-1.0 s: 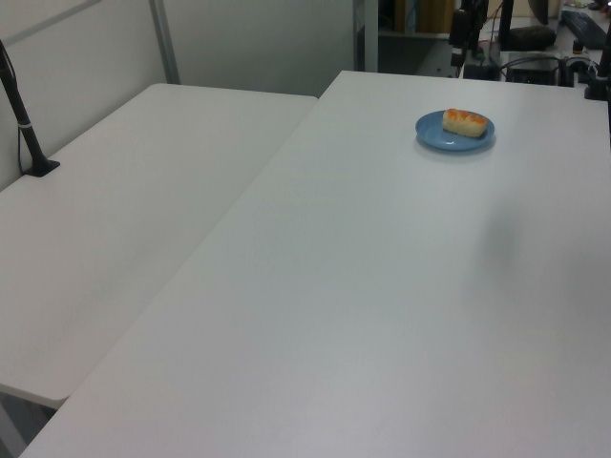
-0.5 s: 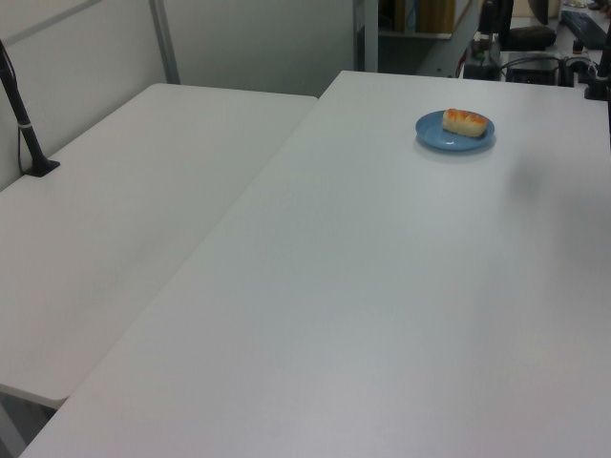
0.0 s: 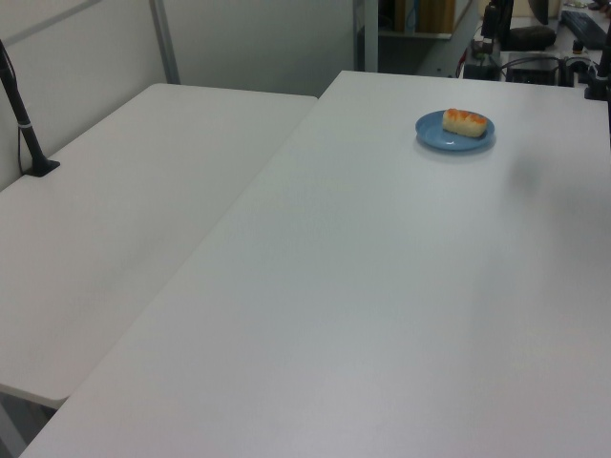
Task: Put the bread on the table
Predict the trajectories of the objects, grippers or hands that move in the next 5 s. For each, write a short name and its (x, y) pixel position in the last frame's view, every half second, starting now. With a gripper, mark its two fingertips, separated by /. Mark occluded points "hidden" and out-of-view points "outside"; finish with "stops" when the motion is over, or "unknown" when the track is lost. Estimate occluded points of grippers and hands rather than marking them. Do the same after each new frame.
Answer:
bread with browned top: (465, 123) (465, 123) (465, 123) (465, 123) (465, 123) (462, 120) (460, 90) (445, 127) (413, 195) (397, 232) (392, 235)
gripper: (497, 38)/(487, 54) (502, 48)/(491, 64) (489, 78)/(473, 93) (480, 97)/(463, 113) (479, 111)/(462, 127) (472, 123)/(464, 131) (469, 92)/(466, 94) (458, 125)/(459, 128) (419, 203)/(419, 207) (406, 237)/(406, 243) (400, 218)/(397, 241)

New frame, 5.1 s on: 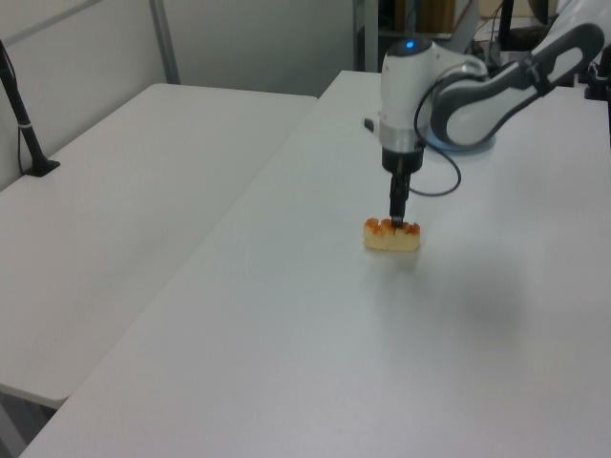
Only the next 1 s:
gripper: (401, 201)/(397, 227) (441, 95)/(428, 119) (484, 37)/(468, 53)

